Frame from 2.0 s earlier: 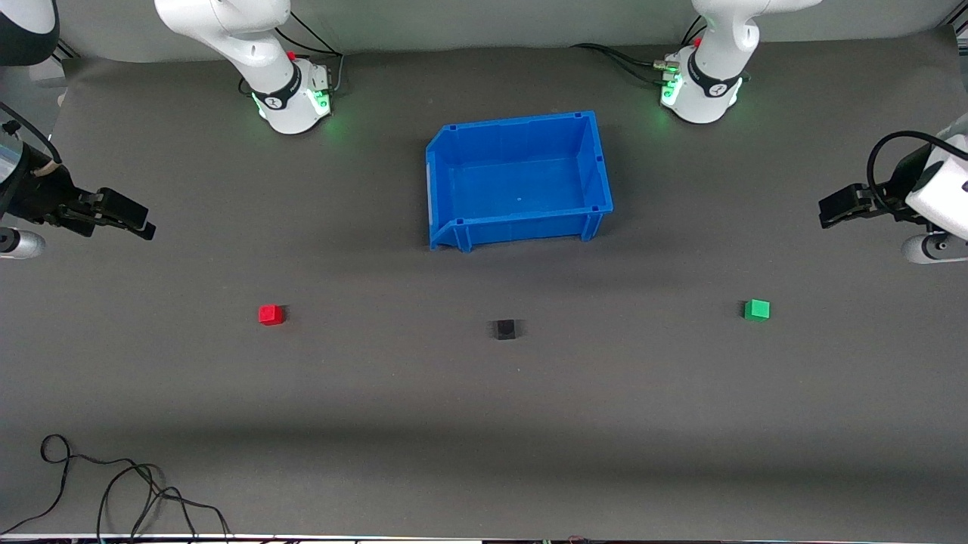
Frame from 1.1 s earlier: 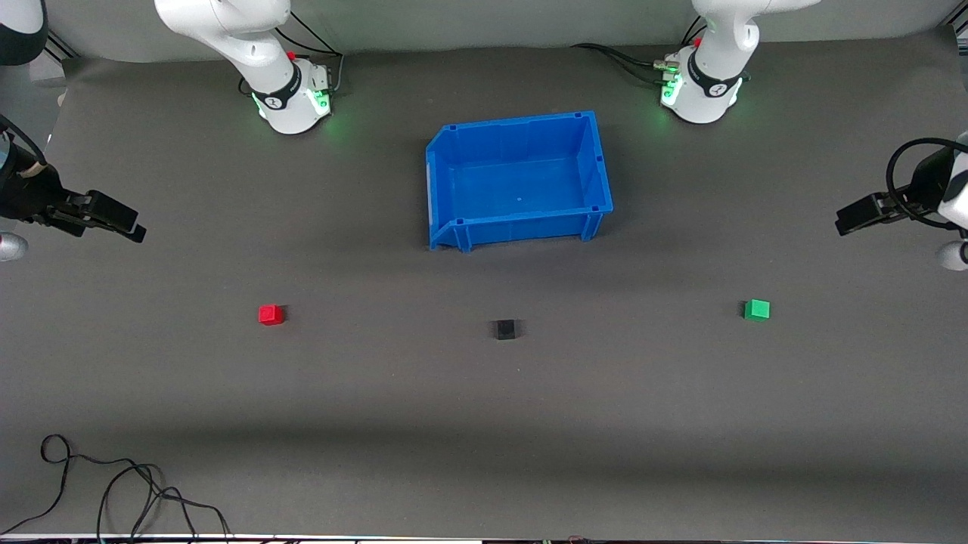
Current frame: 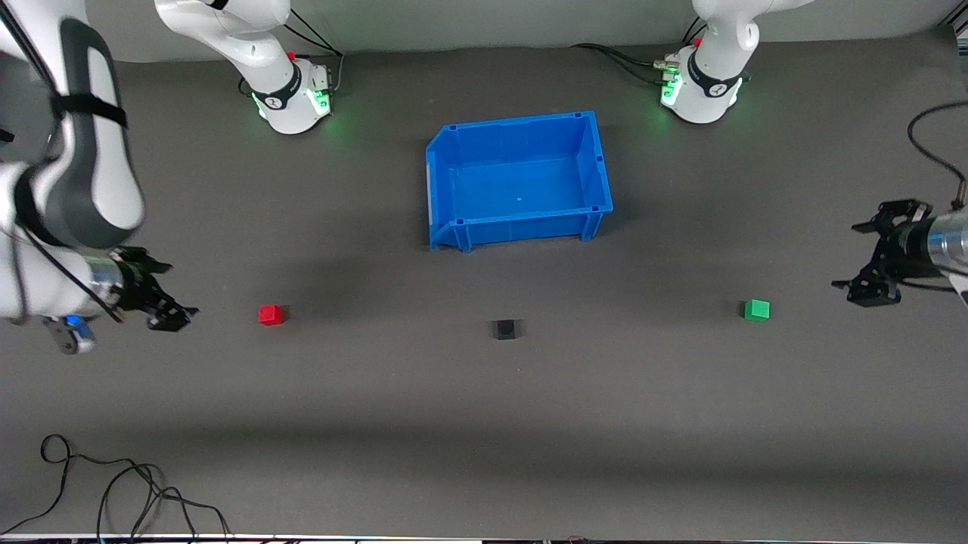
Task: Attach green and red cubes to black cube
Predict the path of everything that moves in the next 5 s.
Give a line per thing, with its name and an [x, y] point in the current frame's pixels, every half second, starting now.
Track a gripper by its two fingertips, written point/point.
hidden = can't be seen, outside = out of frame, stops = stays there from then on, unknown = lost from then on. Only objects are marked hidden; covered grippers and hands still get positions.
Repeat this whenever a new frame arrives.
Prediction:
red cube: [271, 314] [271, 314] [271, 315] [271, 316] [272, 317] [274, 323] [306, 350] [380, 362] [434, 352] [465, 337] [485, 330]
green cube: [756, 310] [756, 310] [756, 309] [756, 308] [756, 306] [758, 305] [743, 311] [702, 316] [650, 320] [598, 324] [556, 324]
robot's left gripper: [840, 280]/[858, 228] [820, 313]/[826, 266] [778, 310]/[781, 270] [761, 317]/[764, 280] [757, 316]/[759, 283] [759, 312]/[759, 297] [754, 319]/[754, 303] [699, 326]/[699, 309] [643, 324]/[642, 307] [590, 334]/[590, 318] [557, 331]/[557, 316]
robot's right gripper: [166, 269]/[191, 309] [208, 286]/[218, 325] [238, 289]/[242, 329] [251, 302]/[254, 340] [260, 305]/[263, 336] [268, 313]/[270, 329] [301, 349]/[301, 367] [374, 358]/[374, 377] [453, 341]/[452, 358] [474, 324]/[474, 341] [479, 325]/[479, 342]

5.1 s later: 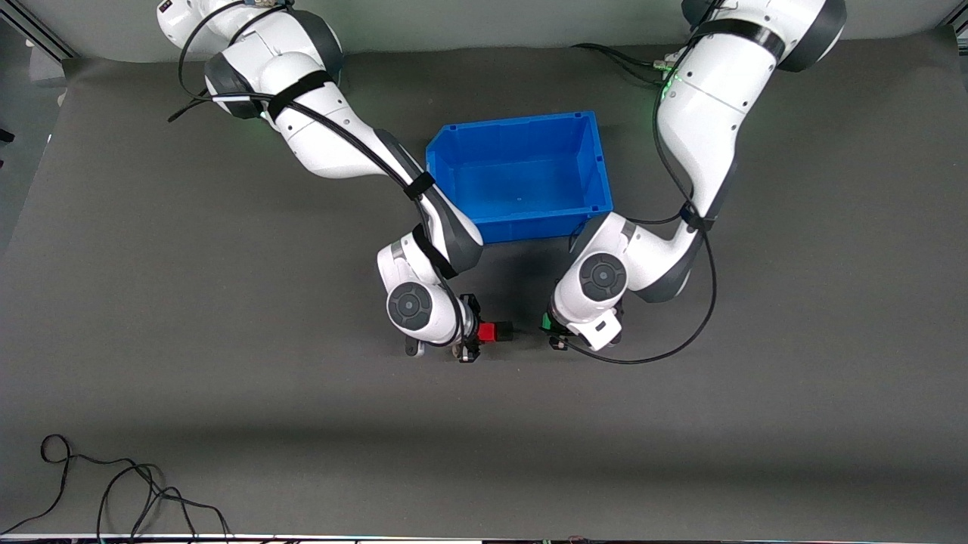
green cube: [551, 323] [540, 328] [536, 334] stops
robot's left gripper: [552, 331]/[553, 316] [541, 336]/[542, 320] [538, 345]/[538, 330] [533, 344]/[535, 329] [534, 348]/[536, 328] [540, 361]/[544, 323] [629, 395]/[632, 349] [767, 352]/[782, 299] [885, 256]/[928, 212] [891, 234]/[950, 208] [826, 235]/[897, 227]
robot's right gripper: [480, 325]/[480, 342] [483, 325]/[483, 342] [489, 327]/[489, 344] [492, 329]/[491, 345] [493, 321]/[492, 354] [490, 326]/[488, 369] [421, 319]/[420, 368] [334, 270]/[353, 316] [195, 229]/[228, 264] [88, 198]/[139, 218] [71, 194]/[129, 207]

